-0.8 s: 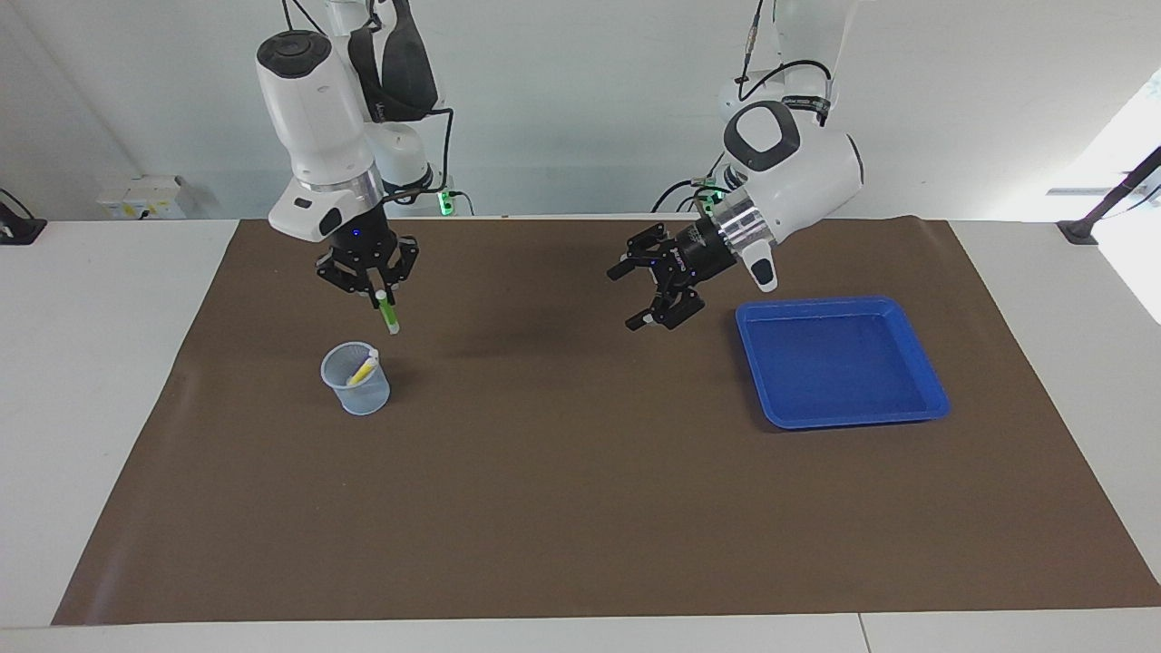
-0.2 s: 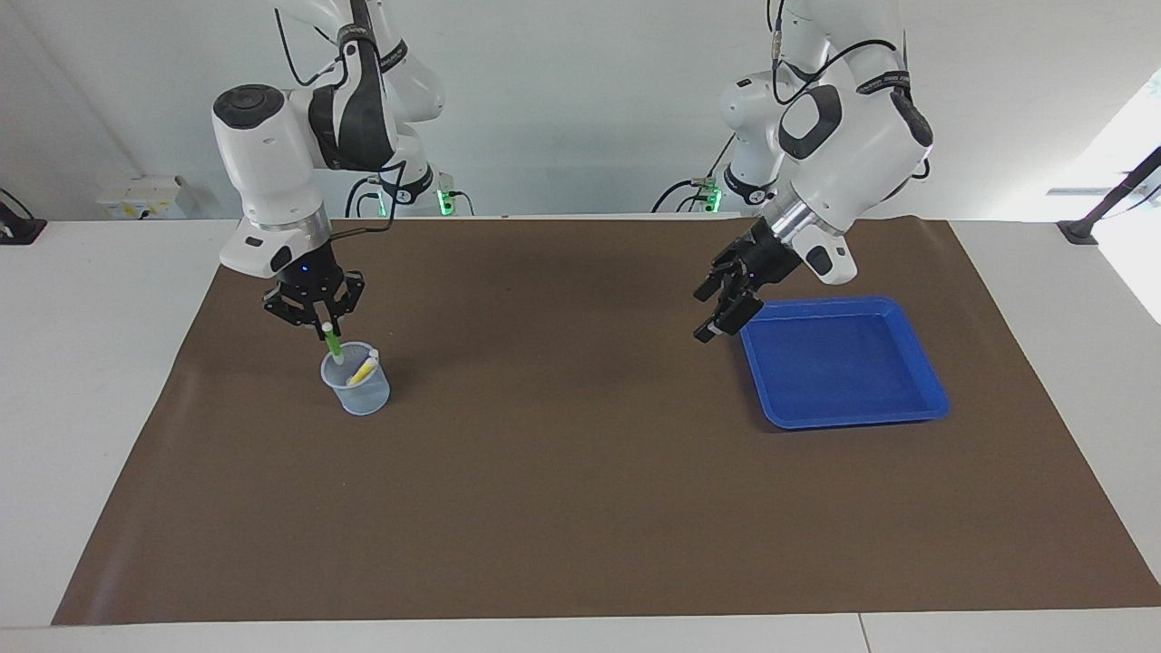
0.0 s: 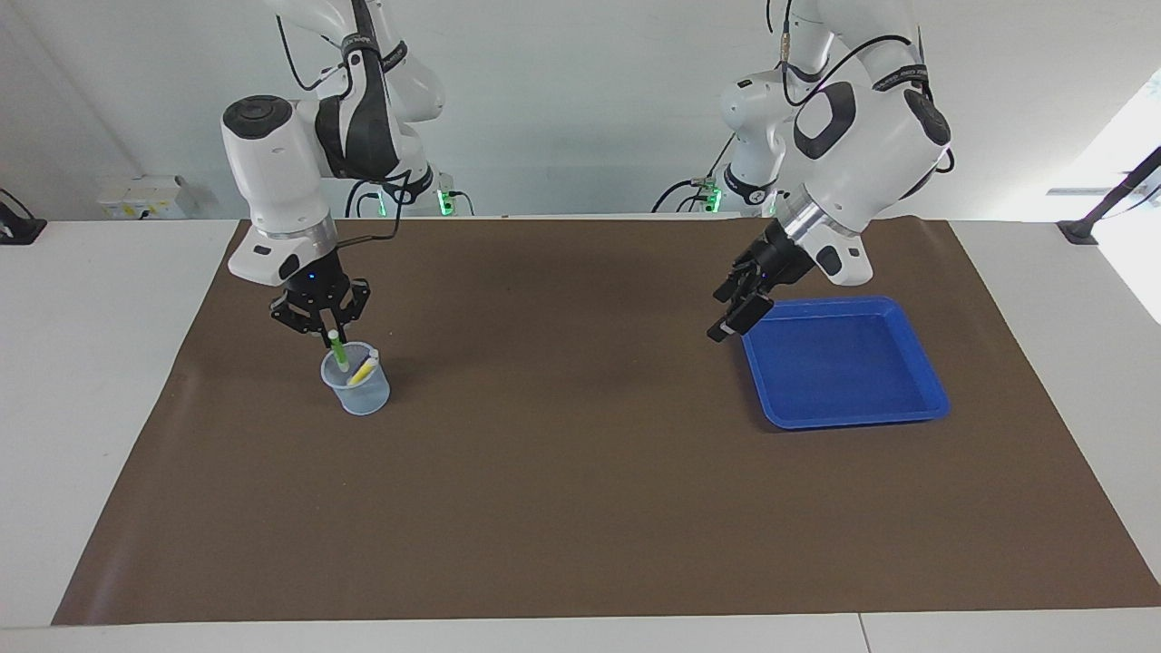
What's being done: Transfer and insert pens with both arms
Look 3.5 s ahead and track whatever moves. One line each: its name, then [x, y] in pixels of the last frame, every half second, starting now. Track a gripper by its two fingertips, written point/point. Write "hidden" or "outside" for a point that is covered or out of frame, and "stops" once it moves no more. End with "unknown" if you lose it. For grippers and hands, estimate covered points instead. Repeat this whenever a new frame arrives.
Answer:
green pen: [339, 354] [352, 372] stops
robot's left gripper: [716, 337]/[720, 301] [793, 311]/[825, 284] [846, 232]/[905, 226] [848, 206]/[912, 207] [846, 222]/[909, 224] stops
robot's right gripper: [330, 344]/[342, 341] [330, 348]/[355, 341] [296, 334]/[358, 320] [282, 286]/[347, 283] [303, 270]/[365, 272] [300, 269]/[363, 271] [303, 266]/[366, 269] [289, 265]/[353, 267]

